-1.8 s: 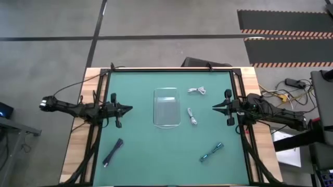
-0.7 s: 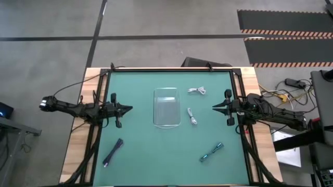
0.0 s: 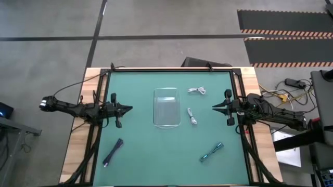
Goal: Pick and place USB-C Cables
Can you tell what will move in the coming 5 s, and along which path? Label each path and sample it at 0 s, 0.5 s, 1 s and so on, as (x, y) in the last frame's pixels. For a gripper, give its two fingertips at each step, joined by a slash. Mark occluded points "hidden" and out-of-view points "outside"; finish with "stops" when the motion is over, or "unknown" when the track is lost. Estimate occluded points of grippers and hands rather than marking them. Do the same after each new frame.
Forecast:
robot's left gripper: (133, 108)/(133, 108) (133, 108)/(133, 108) (133, 108)/(133, 108) (133, 108)/(133, 108) (133, 108)/(133, 108) (133, 108)/(133, 108) (133, 108)/(133, 108) (133, 108)/(133, 108) (133, 108)/(133, 108) (130, 104)/(130, 104) (128, 101)/(128, 101)

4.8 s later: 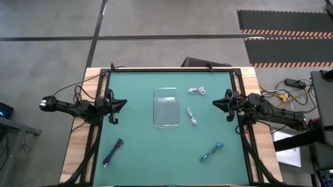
robot's right gripper: (211, 105)/(211, 104) (211, 101)/(211, 100) (211, 101)/(211, 100) (210, 97)/(210, 97) (205, 98)/(205, 97) (202, 98)/(202, 97) (200, 102)/(200, 101) (199, 103)/(199, 102) (197, 110)/(198, 109) (198, 119)/(198, 118) (190, 120)/(191, 119)

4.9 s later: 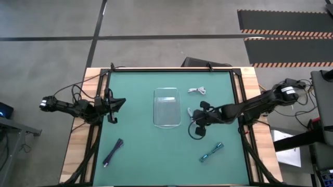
white coiled USB-C cable: (192, 116) (192, 116) (192, 116) (191, 116) (191, 116) (194, 106) (191, 103) (190, 104) (199, 105) (205, 106) (201, 111)
robot's left gripper: (127, 100)/(127, 100) (127, 100)/(127, 100) (127, 100)/(127, 100) (126, 98)/(126, 98) (123, 96)/(123, 96) (121, 96)/(121, 96) (124, 96)/(124, 96) (136, 97)/(136, 97) (162, 103)/(162, 103) (178, 106)/(178, 106) (184, 106)/(185, 111)
robot's right gripper: (192, 119)/(192, 118) (193, 119)/(193, 117) (190, 118)/(193, 113) (190, 120)/(193, 115) (191, 118)/(192, 117) (195, 111)/(195, 110) (192, 101)/(192, 100) (190, 106)/(190, 105) (197, 108)/(197, 106) (203, 109)/(203, 107) (202, 115)/(202, 113)

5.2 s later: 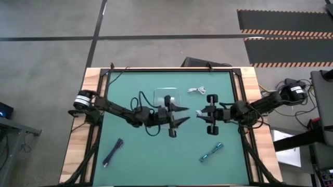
white coiled USB-C cable: (199, 113) (193, 115) (193, 115) (192, 114) (191, 115) (191, 116) (191, 113) (190, 111) (183, 104) (178, 99) hidden
robot's left gripper: (189, 109)/(190, 116) (192, 109)/(193, 117) (192, 109)/(193, 117) (192, 109)/(194, 117) (197, 111)/(198, 119) (196, 113)/(196, 117) (195, 113)/(195, 114) (195, 112)/(195, 113) (186, 106)/(186, 106) (173, 96)/(173, 97) (167, 102)/(167, 103)
robot's right gripper: (197, 115)/(197, 114) (191, 117)/(191, 116) (191, 117)/(191, 116) (191, 116)/(191, 115) (191, 117)/(191, 115) (190, 117)/(190, 115) (190, 116)/(190, 113) (190, 115)/(190, 110) (197, 108)/(198, 103) stops

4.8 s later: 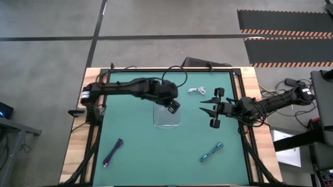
robot's left gripper: (170, 100)/(170, 100) (170, 106)/(170, 106) (171, 103)/(171, 104) (170, 105)/(171, 106) (171, 106)/(171, 107) (171, 106)/(171, 106) (170, 105)/(173, 107) (172, 102)/(174, 105) (175, 105)/(177, 110) (171, 115)/(173, 120) (165, 111)/(167, 115)
robot's right gripper: (200, 107)/(200, 103) (199, 107)/(200, 103) (199, 107)/(200, 103) (199, 107)/(200, 103) (199, 107)/(200, 103) (199, 107)/(200, 103) (199, 107)/(200, 104) (199, 107)/(200, 104) (198, 108)/(198, 104) (196, 112)/(196, 110) (197, 124)/(197, 122)

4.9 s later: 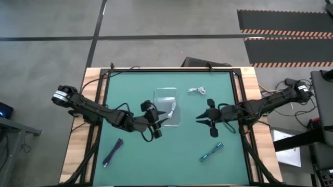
teal coiled USB-C cable: (212, 152) (212, 152) (212, 152) hidden hidden hidden hidden hidden (186, 125) (185, 123) (185, 121)
robot's left gripper: (166, 112)/(168, 117) (162, 108)/(165, 113) (162, 108)/(165, 113) (162, 109)/(165, 113) (162, 109)/(165, 113) (162, 109)/(165, 113) (163, 108)/(165, 113) (164, 108)/(167, 112) (166, 107)/(168, 112) (166, 107)/(169, 111) (173, 113)/(175, 118)
robot's right gripper: (196, 121)/(196, 119) (206, 133)/(206, 131) (213, 150)/(213, 148) (209, 157)/(208, 153) (210, 158)/(209, 153) (209, 157)/(209, 156) (197, 147)/(197, 146) (186, 139)/(186, 138) (185, 128)/(185, 127) (185, 120)/(185, 119) (185, 120)/(185, 119)

